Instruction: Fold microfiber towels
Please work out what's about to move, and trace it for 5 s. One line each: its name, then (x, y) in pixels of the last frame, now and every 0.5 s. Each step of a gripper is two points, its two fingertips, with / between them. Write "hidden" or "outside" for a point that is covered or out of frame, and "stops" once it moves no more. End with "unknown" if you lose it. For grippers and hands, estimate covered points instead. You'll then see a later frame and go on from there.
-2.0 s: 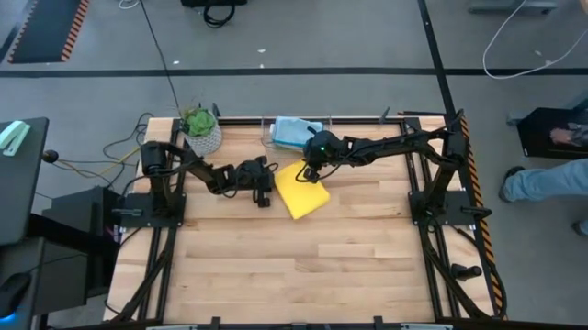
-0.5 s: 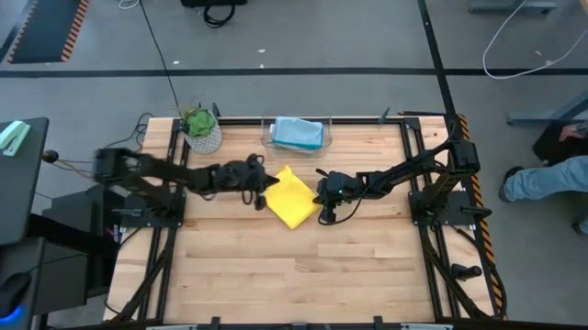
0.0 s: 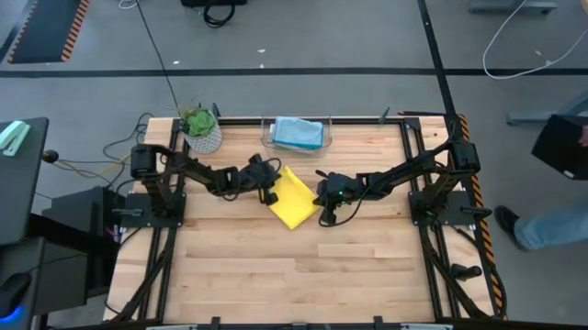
yellow microfiber towel: (291, 197) (291, 198) (291, 200) (292, 201) (292, 202) (291, 203) (293, 206) (295, 209) (297, 214) (294, 220) (289, 226)
robot's left gripper: (281, 176)/(281, 176) (287, 171)/(287, 172) (293, 168)/(293, 169) (290, 179)/(290, 180) (288, 222)/(287, 233) (290, 225)/(290, 234) (297, 229)/(297, 229) (301, 228)/(301, 229) (281, 223)/(283, 232) (260, 212)/(264, 218) (271, 215)/(272, 218)
robot's right gripper: (313, 203)/(313, 203) (315, 204)/(315, 203) (315, 207)/(315, 207) (314, 214)/(314, 214) (312, 216)/(312, 216) (312, 219)/(312, 218) (314, 232)/(311, 218) (311, 228)/(310, 221) (311, 223)/(311, 221) (305, 229)/(304, 228) (293, 231)/(293, 230)

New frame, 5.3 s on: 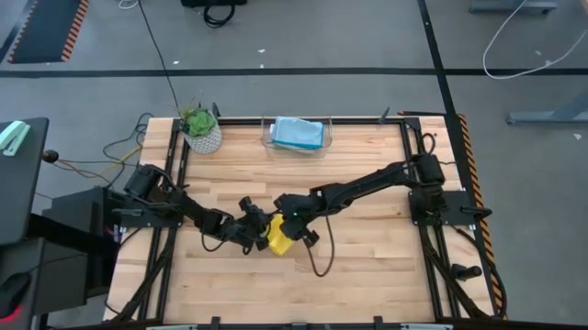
yellow microfiber towel: (286, 230) (285, 230) (285, 230) (285, 229) (286, 227) (285, 225) (285, 225) (284, 225) (284, 224) (286, 222) (289, 184)
robot's left gripper: (273, 216)/(274, 218) (264, 219)/(267, 228) (265, 221)/(268, 231) (276, 225)/(276, 226) (273, 228)/(273, 229) (275, 236)/(276, 247) (277, 234)/(277, 249) (276, 238)/(276, 239) (281, 236)/(281, 236) (283, 234)/(283, 236) (268, 208)/(271, 221)
robot's right gripper: (283, 231)/(282, 230) (282, 227)/(278, 222) (281, 219)/(274, 205) (294, 222)/(292, 219) (288, 215)/(288, 214) (288, 213)/(287, 212) (288, 213)/(287, 212) (291, 218)/(290, 213) (298, 237)/(291, 220) (291, 227)/(290, 223) (293, 188)/(293, 187)

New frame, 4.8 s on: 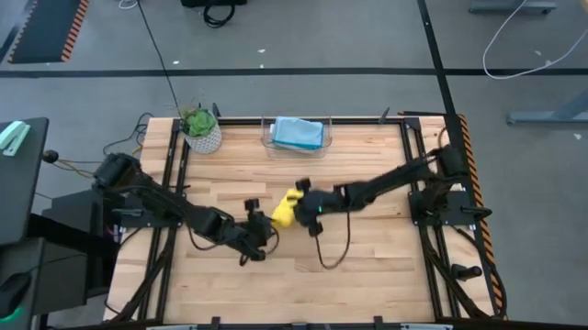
yellow microfiber towel: (287, 209) (293, 147) (300, 128) (302, 134) (300, 136) (297, 131) stops
robot's left gripper: (277, 222)/(278, 233) (262, 196)/(265, 205) (260, 193)/(262, 200) (261, 193)/(263, 200) (261, 190)/(263, 196) (261, 190)/(263, 196) (261, 190)/(263, 197) (261, 191)/(263, 196) (261, 191)/(263, 195) stops
robot's right gripper: (290, 212)/(290, 210) (298, 138)/(298, 136) (302, 122)/(302, 121) (303, 134)/(303, 133) (302, 134)/(302, 134) (299, 130)/(299, 129) (297, 120)/(297, 108) (289, 121)/(289, 120) (291, 131)/(291, 131) (290, 122)/(290, 122) (303, 132)/(303, 131)

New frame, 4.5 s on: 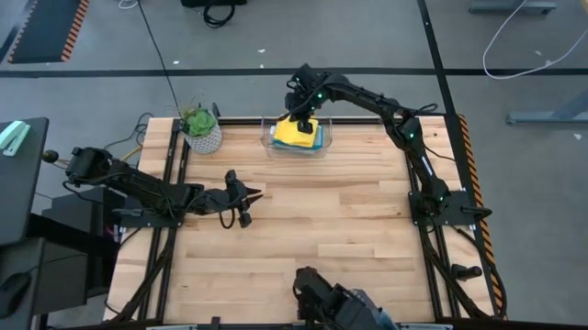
robot's left gripper: (261, 191)/(263, 195) (263, 190)/(263, 191) (265, 185)/(265, 185) (249, 182)/(249, 183) (235, 183)/(235, 183) (226, 179)/(226, 179) (225, 178)/(225, 178) (227, 177)/(227, 178) (227, 173)/(228, 175) stops
robot's right gripper: (290, 122)/(290, 122) (303, 132)/(303, 131) (289, 110)/(289, 110) (309, 134)/(309, 134) (350, 159)/(350, 159) (363, 169)/(363, 169) (370, 173)/(370, 173) (367, 173)/(367, 173) (368, 165)/(368, 164) stops

